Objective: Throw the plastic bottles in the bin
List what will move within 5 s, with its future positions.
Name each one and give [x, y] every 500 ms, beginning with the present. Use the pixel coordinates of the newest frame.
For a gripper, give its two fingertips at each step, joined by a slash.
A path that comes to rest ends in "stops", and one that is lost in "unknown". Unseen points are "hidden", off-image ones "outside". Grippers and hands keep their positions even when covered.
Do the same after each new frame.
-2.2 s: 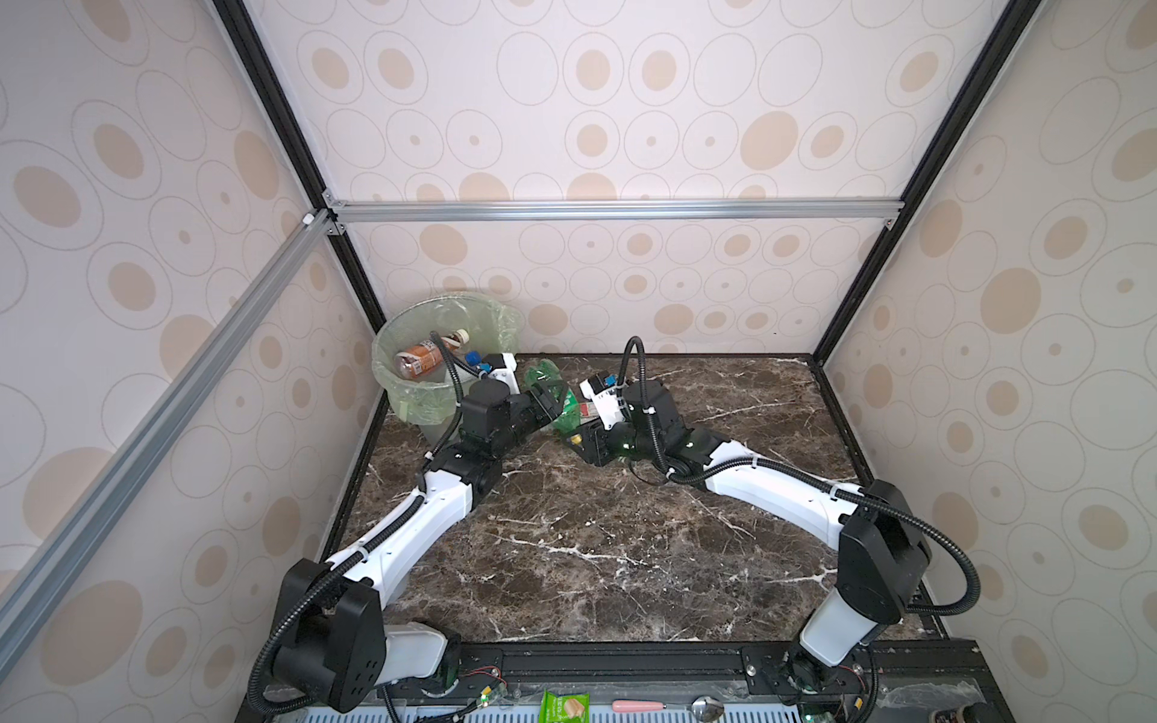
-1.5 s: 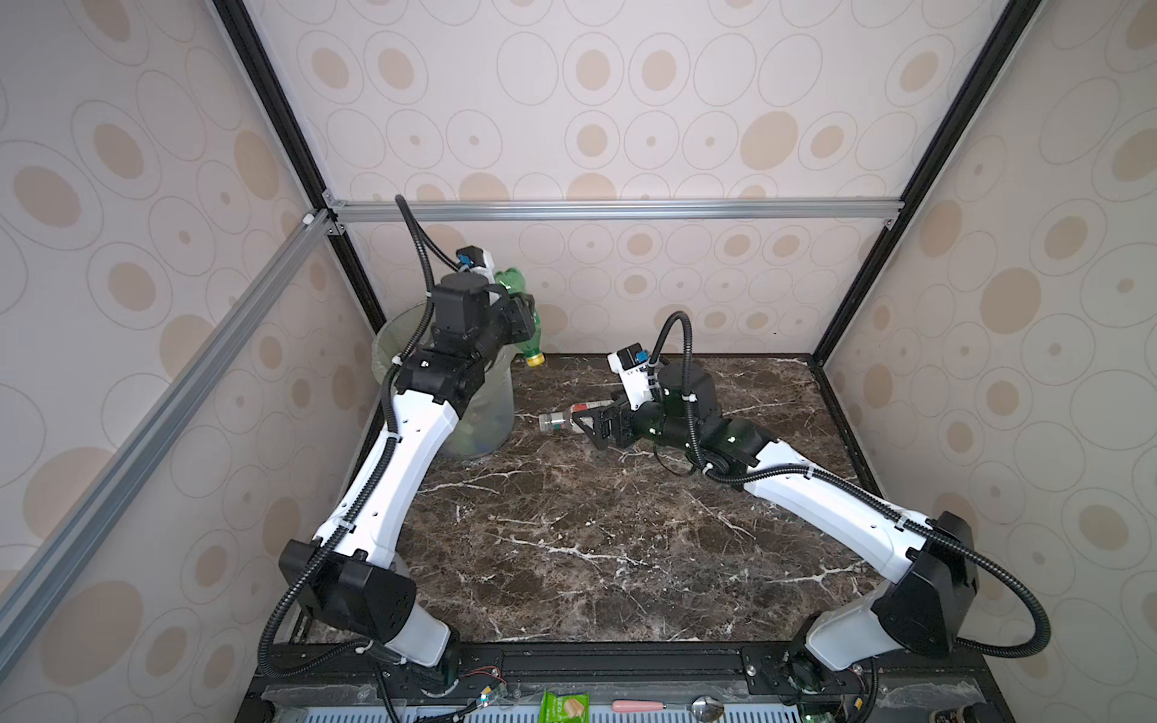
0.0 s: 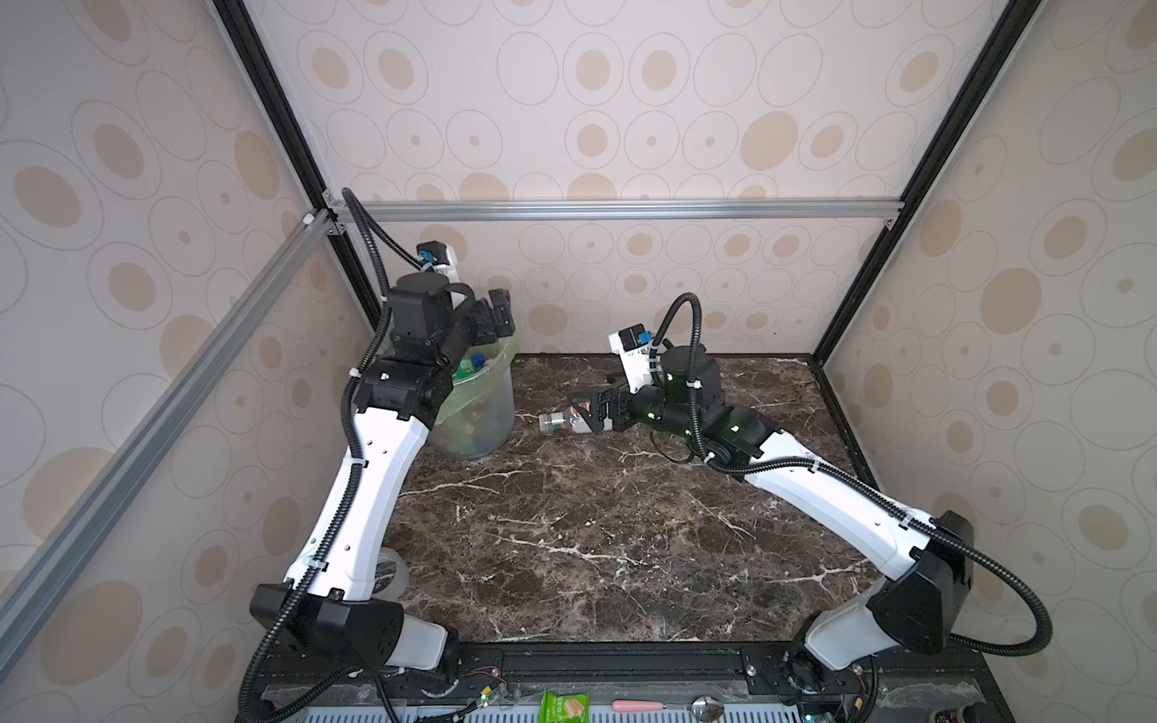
clear bottle with red-white label: [588, 418] [588, 418] [588, 418] [588, 419] [588, 423] [588, 425] [588, 425] [593, 423] [609, 416] [618, 412] [623, 406]
robot's left gripper: [454, 304]/[509, 295] [540, 392]/[584, 387] [549, 444]/[589, 436] [550, 450]/[589, 442] [551, 452]/[590, 443] [550, 452]/[589, 443] [549, 450]/[588, 441] [550, 450]/[589, 441] [570, 425]/[607, 414] [585, 383]/[621, 371] [595, 371]/[623, 361]
robot's right gripper: [568, 394]/[604, 375] [617, 379]/[654, 379] [592, 373]/[624, 373] [577, 397]/[607, 395] [586, 426]/[617, 425] [578, 434]/[609, 428] [585, 439]/[610, 433] [591, 444]/[610, 440] [608, 434]/[627, 432] [618, 433]/[636, 430] [622, 428]/[640, 424]

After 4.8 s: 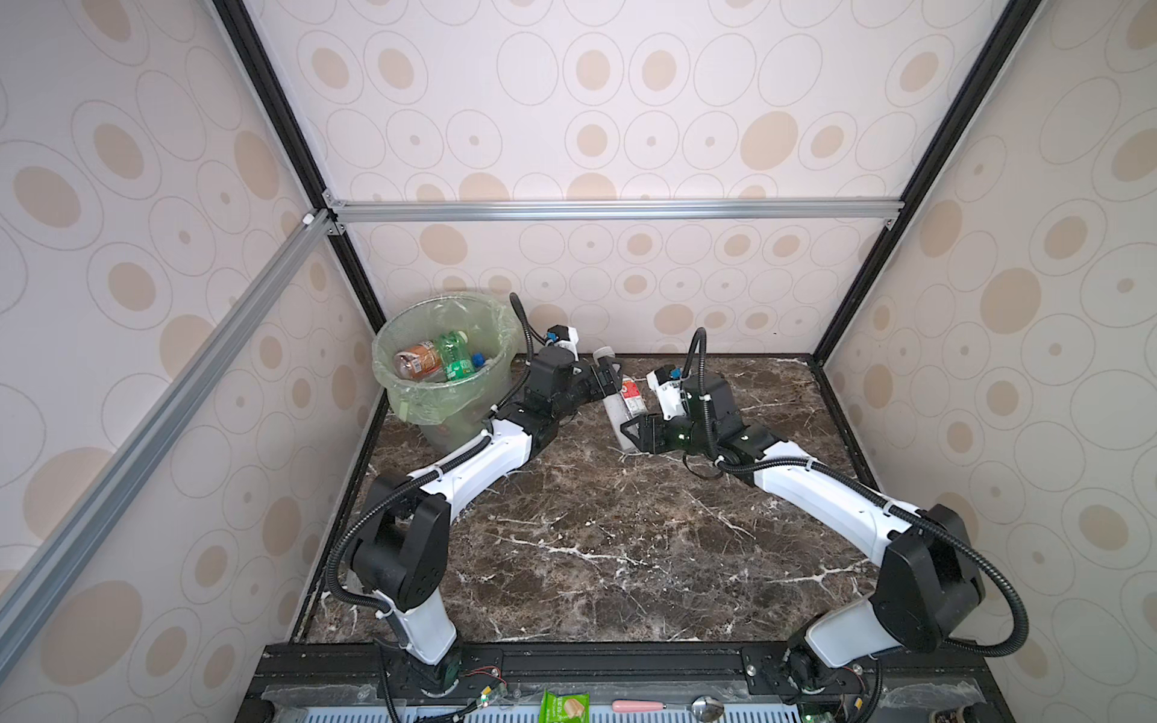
clear bottle with red-white label: [622, 405] [624, 407] [625, 407] [625, 405] [624, 403] [624, 403] [623, 403] [617, 403] [612, 403] [600, 390] [546, 328]
robot's left gripper: [591, 374]/[624, 363] [601, 367]/[622, 360] [605, 364]/[620, 358] [605, 362]/[620, 357] [598, 357]/[614, 352] [587, 365]/[612, 361] [592, 366]/[615, 361] [601, 366]/[617, 361] [603, 365]/[616, 360] [583, 364]/[597, 360] [525, 278]/[542, 274]
robot's right gripper: [622, 426]/[639, 422] [623, 431]/[640, 426] [623, 431]/[640, 426] [625, 431]/[642, 425] [623, 427]/[641, 419] [626, 429]/[644, 420] [627, 425]/[644, 416] [626, 423]/[643, 414] [623, 425]/[645, 413] [623, 416]/[655, 399] [605, 408]/[643, 385]

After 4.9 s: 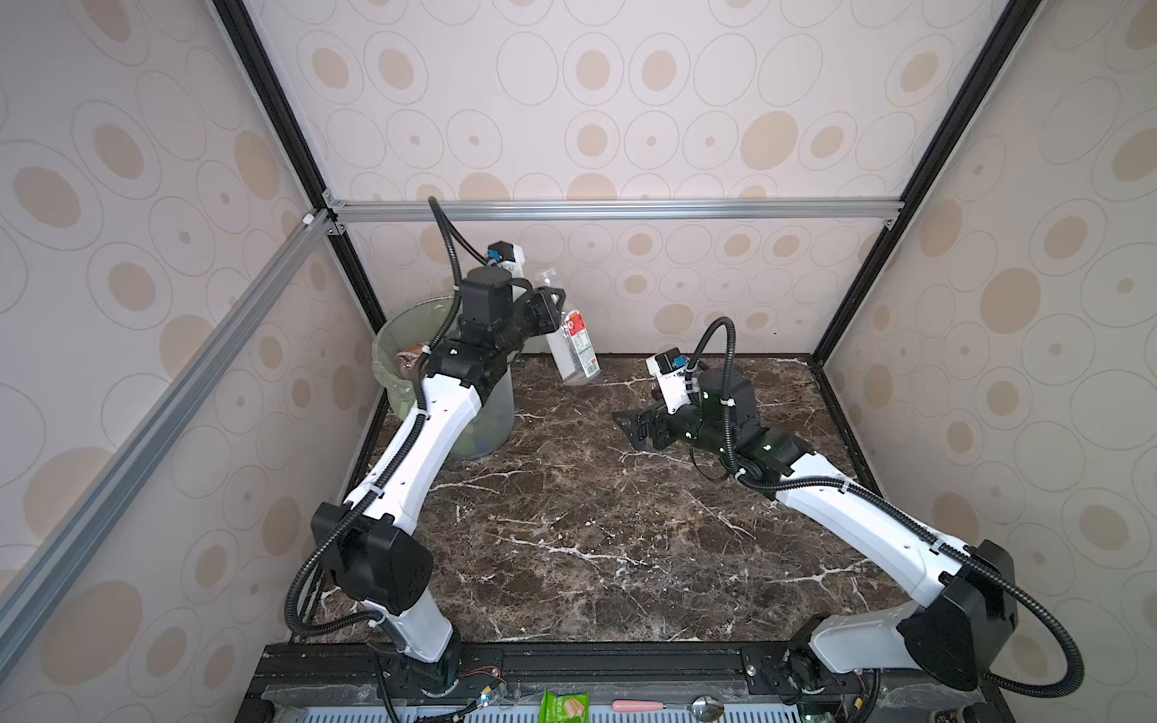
clear bottle with red-white label: [569, 338] [456, 289] hidden [475, 338] stops
robot's left gripper: [544, 298]/[560, 294] [423, 240]/[447, 236] [381, 249]/[407, 245] [420, 284]/[478, 282] [428, 286]/[485, 282] [488, 330]/[536, 327] [526, 389]/[573, 398] [435, 454]/[483, 447] [424, 472]/[472, 465] [421, 454]/[469, 446] [422, 456]/[470, 448]
robot's right gripper: [612, 414]/[649, 392] [569, 393]/[607, 364] [565, 398]/[602, 369] [566, 407]/[603, 378] [565, 409]/[603, 382] [604, 409]/[646, 390] [710, 413]/[759, 415] [744, 434]/[793, 437] [746, 439]/[794, 443] [740, 449]/[788, 451] [754, 450]/[800, 456]

